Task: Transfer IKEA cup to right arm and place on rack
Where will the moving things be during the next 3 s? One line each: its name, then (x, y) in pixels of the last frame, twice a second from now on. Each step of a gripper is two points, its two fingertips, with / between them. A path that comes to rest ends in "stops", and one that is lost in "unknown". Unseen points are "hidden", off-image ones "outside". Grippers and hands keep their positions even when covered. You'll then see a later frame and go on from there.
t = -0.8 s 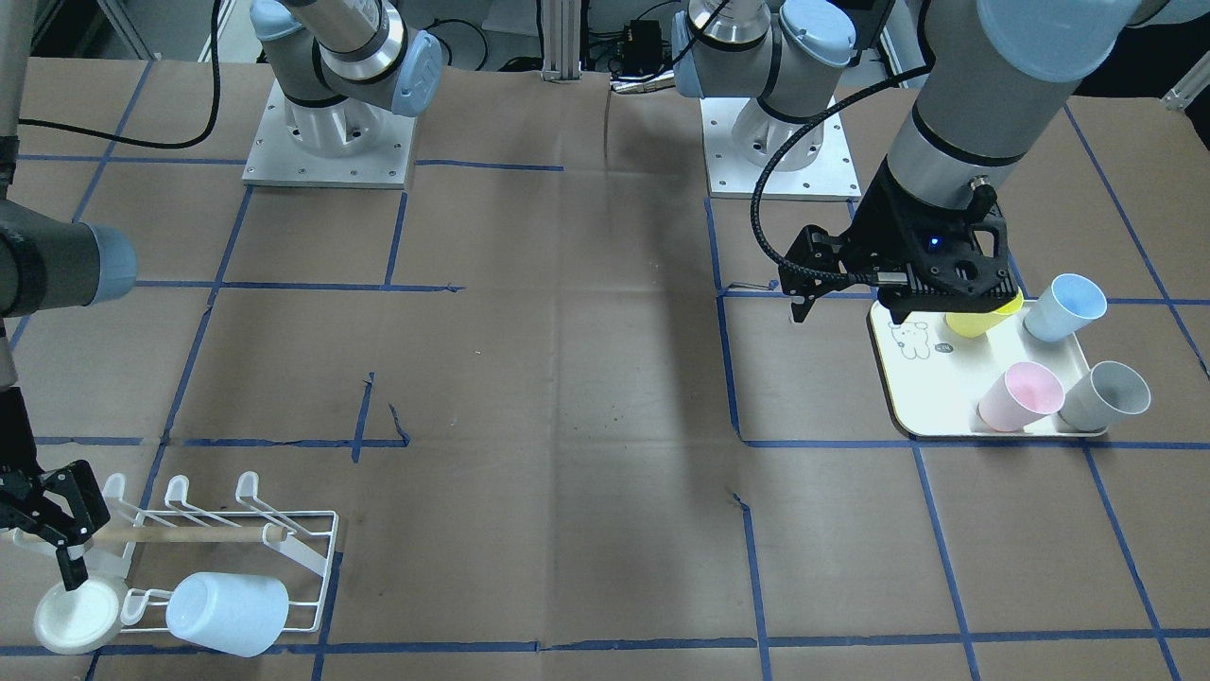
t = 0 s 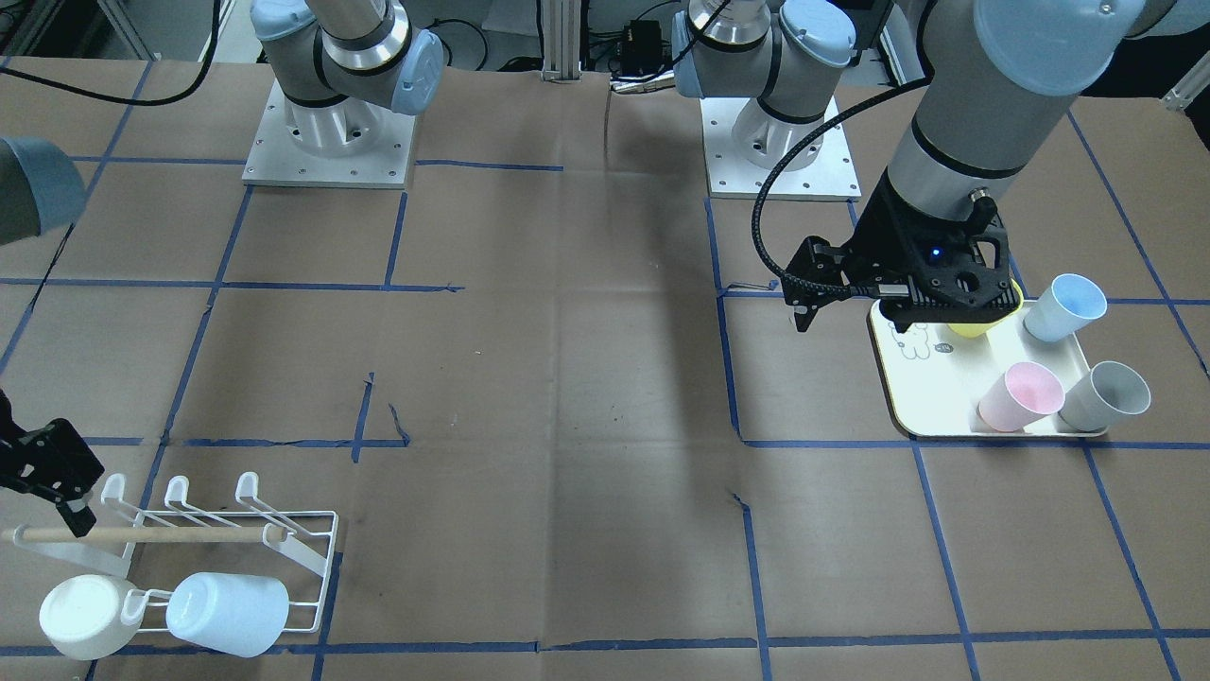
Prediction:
robot's right gripper: (115, 482)/(12, 500) (220, 379)/(115, 387) (368, 294)/(266, 298) (387, 278)/(289, 286) (379, 270)/(278, 279) stops

